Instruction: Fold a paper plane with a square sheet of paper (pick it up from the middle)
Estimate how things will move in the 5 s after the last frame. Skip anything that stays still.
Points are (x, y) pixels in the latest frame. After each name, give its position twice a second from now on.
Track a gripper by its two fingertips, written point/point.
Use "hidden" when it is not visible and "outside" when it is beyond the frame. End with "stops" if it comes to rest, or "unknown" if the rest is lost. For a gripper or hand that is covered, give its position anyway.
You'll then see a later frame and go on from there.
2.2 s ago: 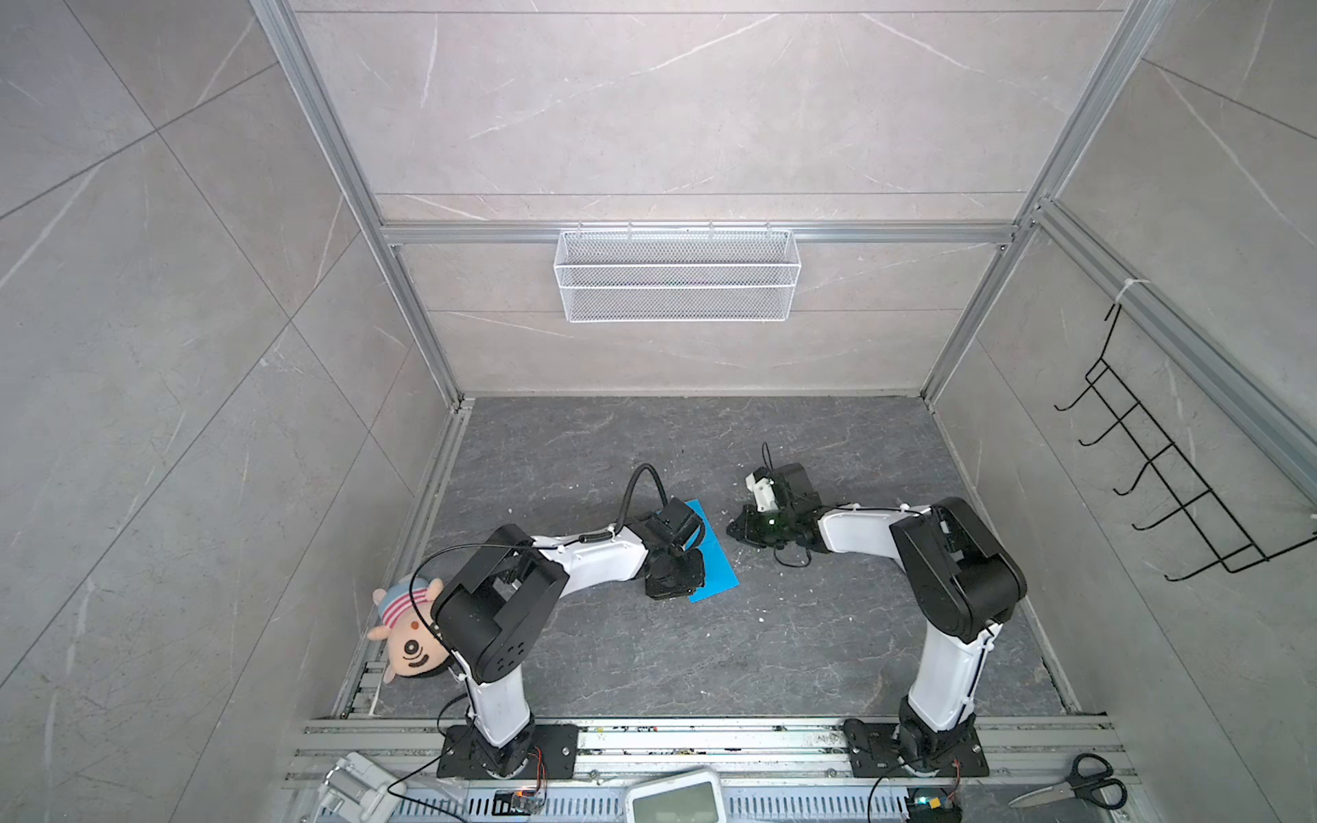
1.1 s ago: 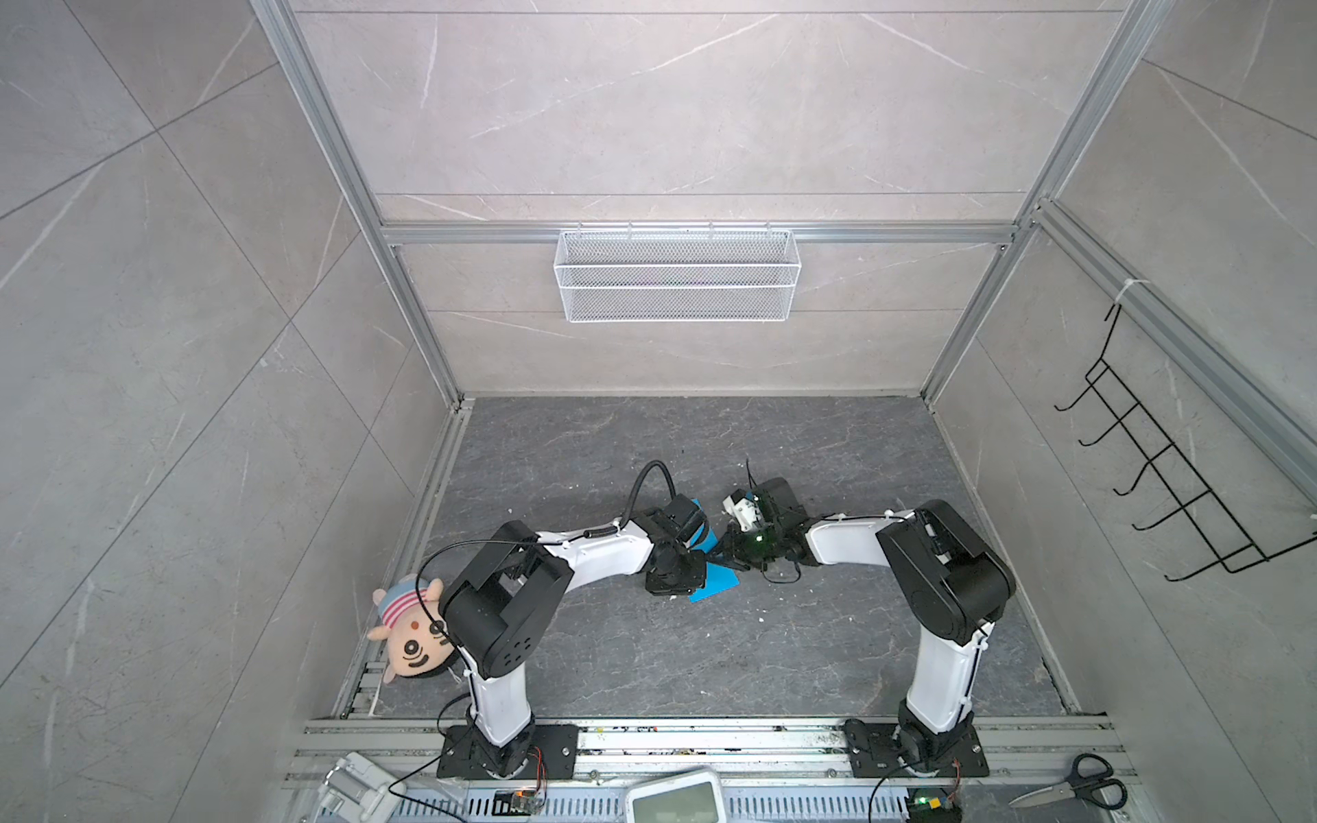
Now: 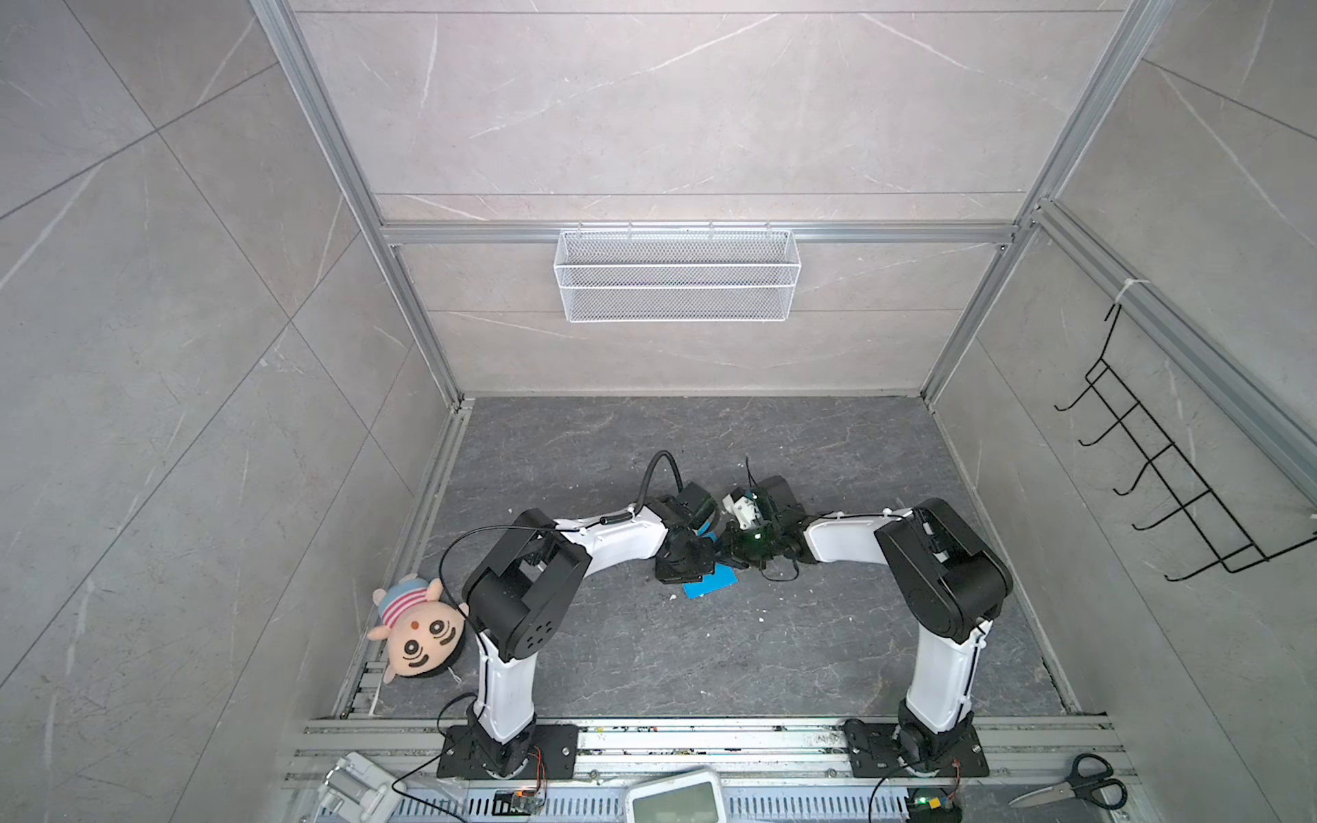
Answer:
right gripper: (710, 551)/(714, 558) (709, 551)/(713, 558) (707, 551)/(711, 558) (707, 551)/(711, 558) (710, 551)/(714, 558) (711, 549)/(715, 556) (715, 539)/(719, 545) (721, 524)/(725, 531) (711, 539)/(714, 547) (699, 551)/(703, 559) (695, 547)/(699, 554)

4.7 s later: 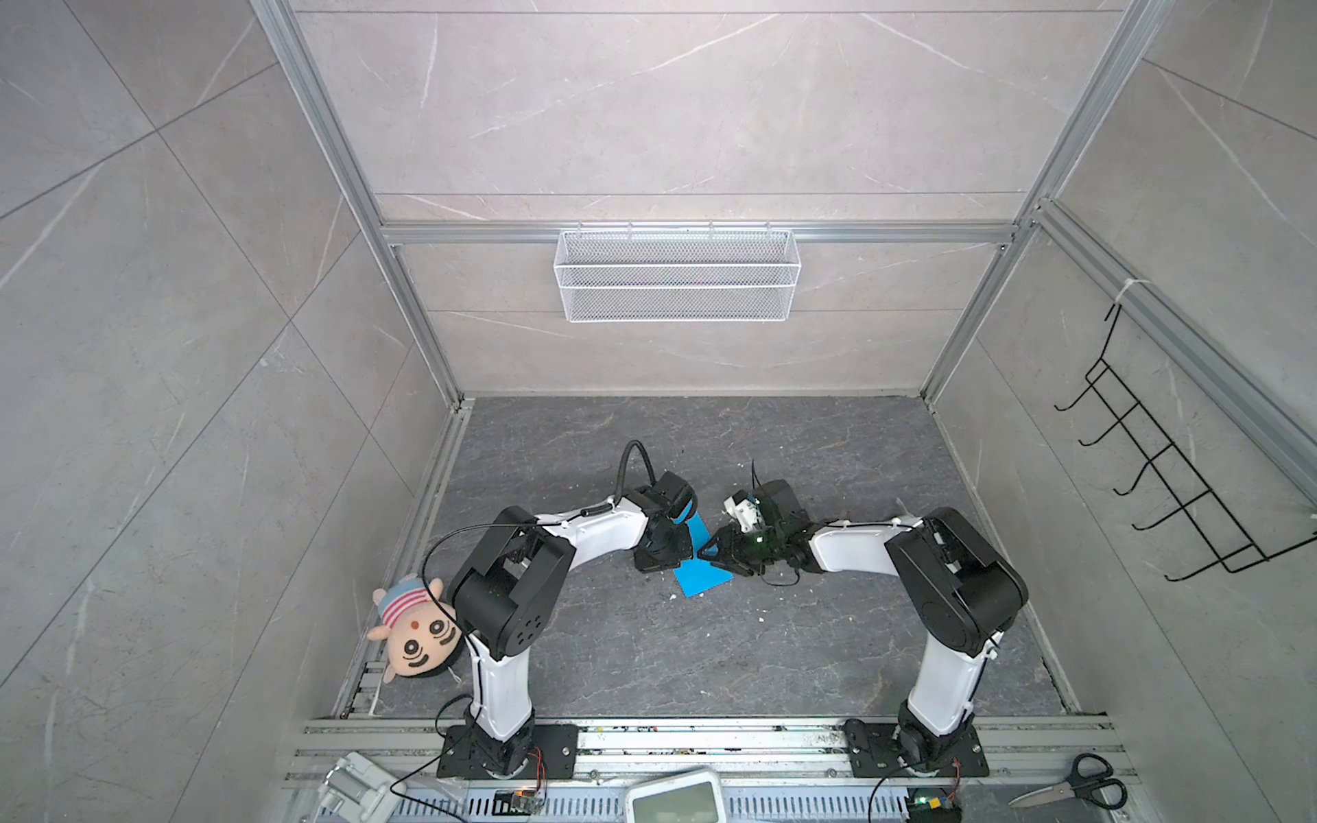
blue paper sheet: (696, 547) (694, 546) (694, 545) (694, 545) (693, 527) (692, 508) (686, 488) (684, 478) (684, 475) (676, 482) (654, 498)
left gripper: (683, 560)/(677, 564) (678, 560)/(672, 565) (674, 560)/(668, 566) (673, 560)/(667, 566) (665, 542)/(664, 551) (658, 524)/(661, 536) (673, 504)/(670, 522) (687, 497)/(681, 511) (692, 499)/(686, 508) (687, 506)/(682, 514) (670, 521)/(666, 526)
right gripper: (698, 549)/(702, 558) (694, 545)/(698, 552) (691, 543)/(695, 549) (689, 543)/(694, 549) (691, 524)/(695, 532) (693, 506)/(697, 514) (692, 487)/(696, 494) (691, 478)/(696, 484) (691, 477)/(696, 484) (704, 473)/(710, 481) (734, 466)/(744, 481)

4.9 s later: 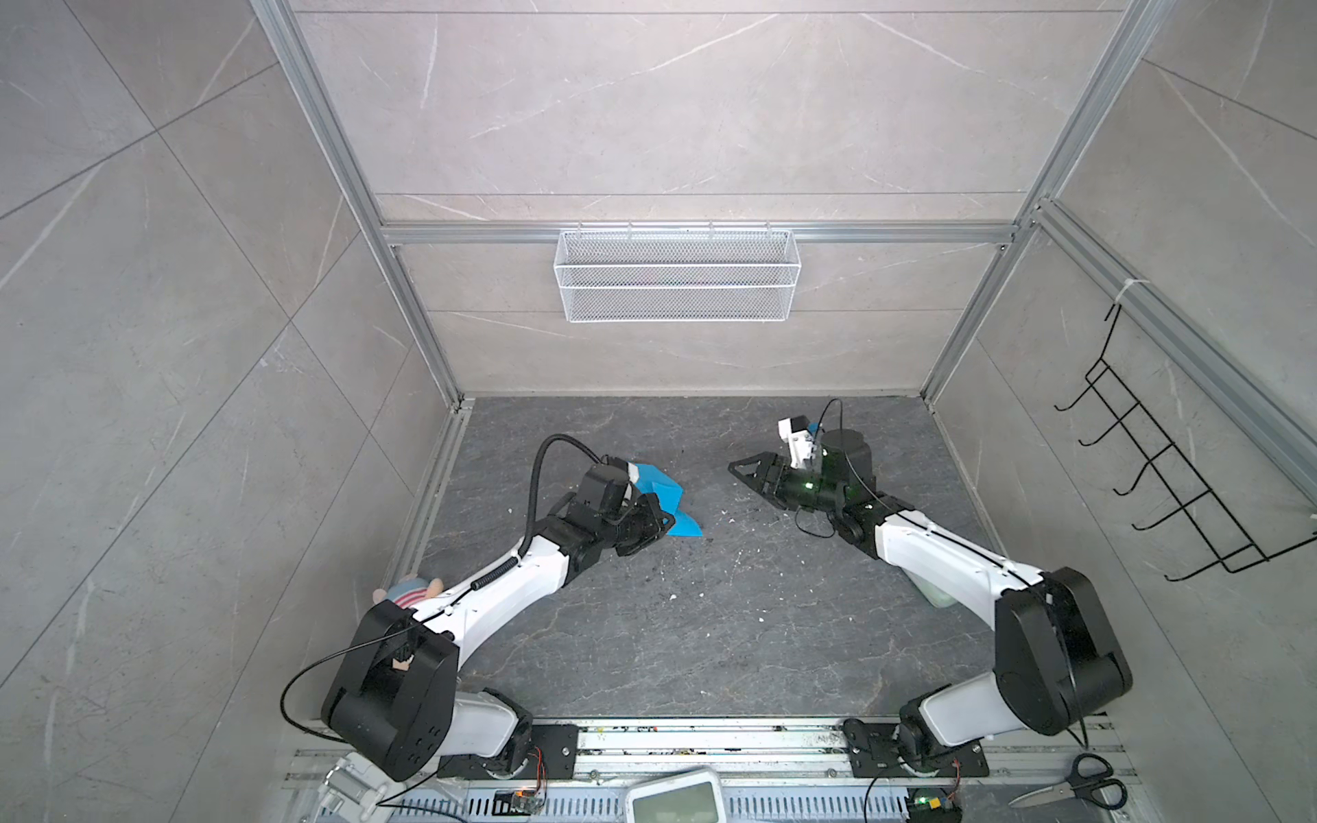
blue paper sheet: (661, 500) (628, 493) (634, 512) (647, 527) (651, 527) (658, 531) (667, 541) stops
left gripper: (675, 518)/(671, 525) (650, 530)/(644, 532) (660, 546)/(654, 545) (656, 536)/(654, 544) (618, 526)/(622, 541) (596, 524)/(604, 540) (605, 516)/(615, 533) (628, 530)/(631, 545) (648, 541)/(646, 556) (663, 556)/(661, 568) (665, 553)/(662, 564)
right gripper: (728, 465)/(739, 477) (758, 472)/(767, 495) (767, 479)/(777, 504) (719, 511)/(733, 533) (648, 541)/(663, 559) (625, 556)/(636, 569) (665, 566)/(671, 578) (664, 545)/(669, 555) (663, 529)/(667, 537) stops

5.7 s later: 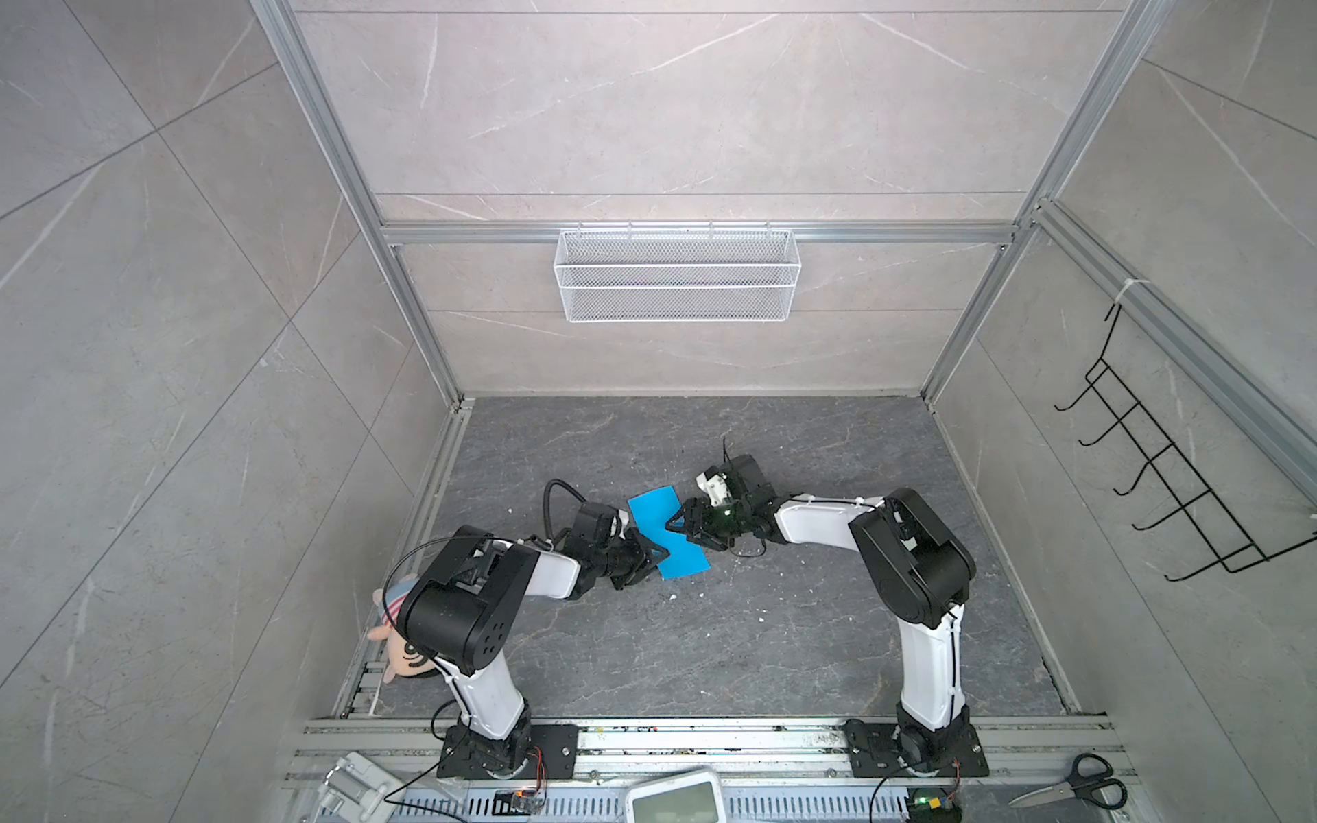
blue paper sheet: (669, 533) (668, 532) (666, 531) (665, 533) (664, 533) (661, 535) (665, 548) (668, 561) stops
right gripper: (665, 525)/(669, 531) (678, 539)/(684, 546) (682, 551)/(690, 561) (662, 556)/(670, 572) (652, 558)/(660, 570) (651, 561)/(660, 573) (656, 576)/(665, 586) (662, 592)/(670, 600) (666, 590)/(673, 598) (669, 584)/(676, 591) (673, 578)/(679, 584)

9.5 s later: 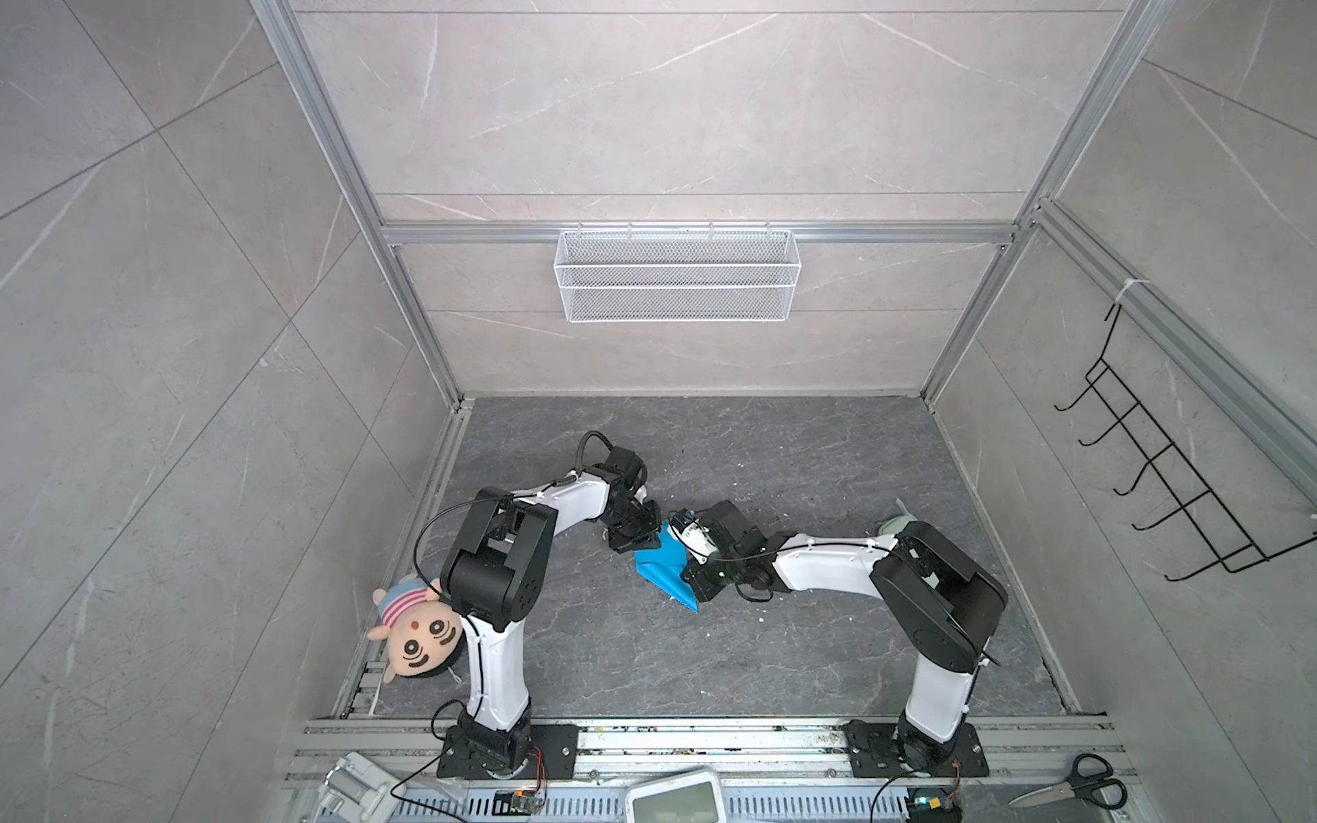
left gripper: (661, 543)/(654, 547) (661, 543)/(654, 547) (652, 539)/(646, 544) (662, 551)/(656, 558) (668, 565)/(662, 572) (663, 574)/(656, 580) (657, 555)/(651, 563) (648, 540)/(642, 546) (646, 543)/(640, 549) (651, 543)/(645, 551) (665, 576)/(658, 582)

